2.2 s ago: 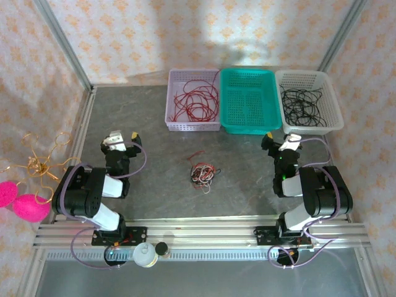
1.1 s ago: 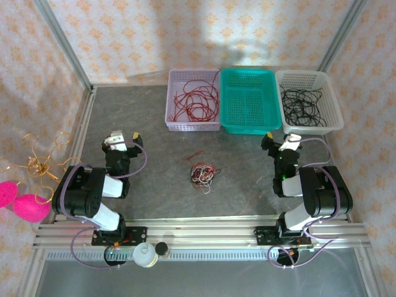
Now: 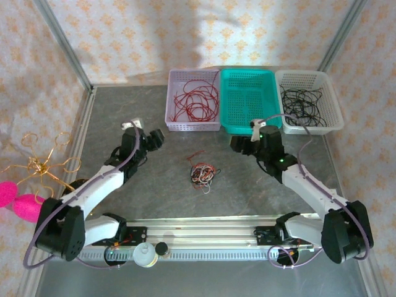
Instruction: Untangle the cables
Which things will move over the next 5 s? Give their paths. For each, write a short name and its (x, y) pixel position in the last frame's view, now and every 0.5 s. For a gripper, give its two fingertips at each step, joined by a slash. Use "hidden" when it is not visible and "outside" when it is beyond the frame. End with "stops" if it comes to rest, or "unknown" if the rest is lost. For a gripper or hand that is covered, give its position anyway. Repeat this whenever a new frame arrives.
short red cable: (199, 165) (199, 165) (199, 165) (199, 164) (200, 162) (200, 161) (200, 161) (200, 155) (202, 146) (204, 129) (201, 102)
white cable: (203, 178) (203, 178) (203, 178) (203, 177) (203, 175) (204, 173) (204, 173) (201, 169) stops
robot's left gripper: (145, 137)/(158, 132) (154, 156)/(167, 152) (156, 161)/(169, 157) (160, 163)/(172, 159) (174, 160)/(182, 152) (192, 155)/(196, 145) (200, 150)/(201, 144) (200, 133)/(200, 133) (201, 118)/(201, 118) (204, 102)/(204, 102) (205, 82)/(205, 82)
robot's right gripper: (233, 139)/(246, 139) (207, 166)/(215, 154) (202, 172)/(205, 160) (199, 162)/(200, 162) (200, 153)/(200, 153) (201, 155)/(201, 155) (202, 156)/(202, 155) (203, 159)/(208, 151) (198, 143)/(203, 139) (198, 150)/(201, 149) (199, 154)/(201, 154)

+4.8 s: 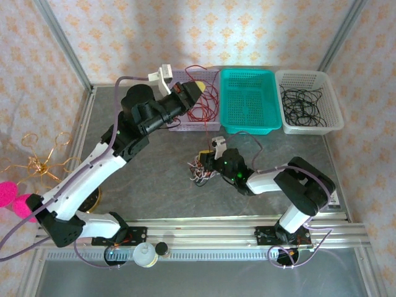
short red cable: (204, 112) (198, 87) (191, 66) (196, 94) (201, 114) (201, 110) (196, 69) (187, 61) (192, 95) (194, 104) (194, 104)
robot's left gripper: (202, 84)/(202, 84) (198, 59)/(198, 59) (181, 36)/(181, 36) (193, 66)/(193, 66) (208, 105)/(208, 105) (205, 102)/(205, 102) (196, 42)/(196, 42) (185, 21)/(185, 21) (194, 65)/(194, 65) (187, 96)/(197, 91) (174, 96)/(187, 91)
robot's right gripper: (200, 153)/(201, 153) (198, 156)/(203, 155) (201, 157)/(208, 155) (213, 146)/(222, 142) (214, 113)/(220, 109) (225, 103)/(230, 101) (233, 115)/(240, 115) (235, 127)/(243, 129) (236, 134)/(243, 136) (238, 142)/(244, 144) (235, 144)/(241, 146)

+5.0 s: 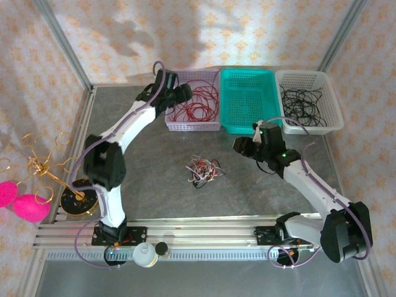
long red cable: (205, 169) (205, 169) (205, 169) (205, 169) (206, 169) (207, 168) (207, 168) (207, 168) (209, 167) (210, 166) (209, 156)
robot's left gripper: (173, 97)/(187, 91) (172, 150)/(184, 148) (167, 153)/(178, 151) (168, 154)/(179, 152) (168, 153)/(179, 151) (178, 148)/(186, 148) (185, 145)/(193, 146) (186, 147)/(194, 148) (184, 148)/(191, 149) (184, 148)/(192, 149) (188, 146)/(196, 148)
robot's right gripper: (235, 144)/(241, 146) (222, 152)/(229, 155) (217, 157)/(223, 165) (214, 162)/(218, 171) (217, 163)/(218, 164) (216, 138)/(216, 139) (221, 155)/(227, 160) (215, 159)/(220, 166) (216, 163)/(218, 166) (216, 148)/(217, 149) (208, 134)/(208, 134)

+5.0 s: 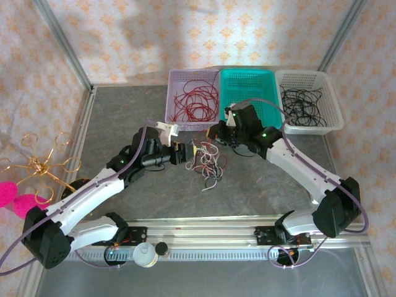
long red cable: (209, 156) (207, 153) (205, 151) (204, 150) (202, 148) (196, 139) (190, 130) (184, 117) (176, 92) (161, 78) (152, 74)
robot's left gripper: (188, 146)/(195, 148) (196, 143)/(202, 146) (175, 141)/(182, 137) (179, 135)/(182, 126) (178, 123)/(179, 123) (173, 97)/(173, 97) (165, 78)/(165, 78) (163, 61)/(163, 61) (132, 6)/(132, 6) outside outside
robot's right gripper: (208, 134)/(208, 134) (203, 129)/(204, 129) (199, 127)/(200, 127) (195, 128)/(195, 128) (196, 131)/(196, 131) (192, 140)/(195, 136) (181, 140)/(184, 138) (182, 143)/(182, 143) (187, 154)/(189, 153) (190, 154)/(193, 153) (194, 146)/(206, 141)

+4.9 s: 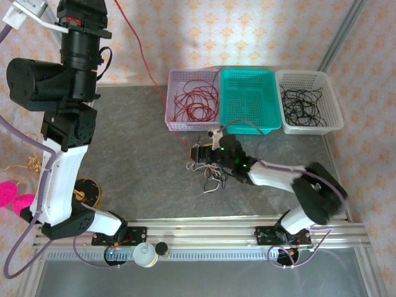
long red cable: (150, 71) (162, 85) (175, 100) (185, 112) (194, 115) (192, 107) (193, 95) (205, 80) (216, 71) (218, 71) (247, 71)
white cable: (205, 170) (207, 168) (208, 166) (209, 165) (210, 165) (211, 166) stops
black cable: (213, 173) (213, 172) (213, 172) (213, 171) (215, 171) (217, 172) (219, 172) (220, 173) (222, 172) (218, 170) (218, 170)
robot's left gripper: outside (123, 12)/(123, 12) (142, 32)/(142, 32) (145, 49)/(154, 39) (163, 101)/(172, 97) (185, 116)/(195, 123) (199, 126)/(206, 129) (202, 147)/(209, 149) (199, 157)/(206, 158) (188, 166)/(196, 166) (183, 165)/(191, 165)
robot's right gripper: (191, 150)/(203, 147) (190, 132)/(202, 120) (168, 126)/(174, 118) (170, 116)/(170, 115) (185, 71)/(186, 71) (181, 50)/(181, 51) (182, 39)/(182, 39) outside outside outside outside

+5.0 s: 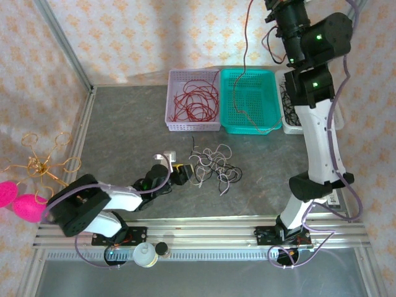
long red cable: (247, 71) (207, 68) (195, 69) (190, 91) (190, 104) stops
robot's left gripper: (183, 165)/(191, 165) (181, 156)/(188, 155) (174, 161)/(182, 160) (175, 163)/(182, 162) (174, 162)/(182, 161) (174, 163)/(182, 162) (173, 163)/(181, 161) (170, 164)/(178, 162) (173, 174)/(181, 173) (182, 174)/(192, 173) (182, 171)/(193, 174)
robot's right gripper: outside outside outside (190, 33)/(190, 33) (193, 72)/(194, 72) (182, 108)/(192, 109) (180, 94)/(192, 97) (188, 94)/(199, 96) (220, 144)/(231, 146) (225, 156)/(236, 158) (226, 158)/(237, 159)

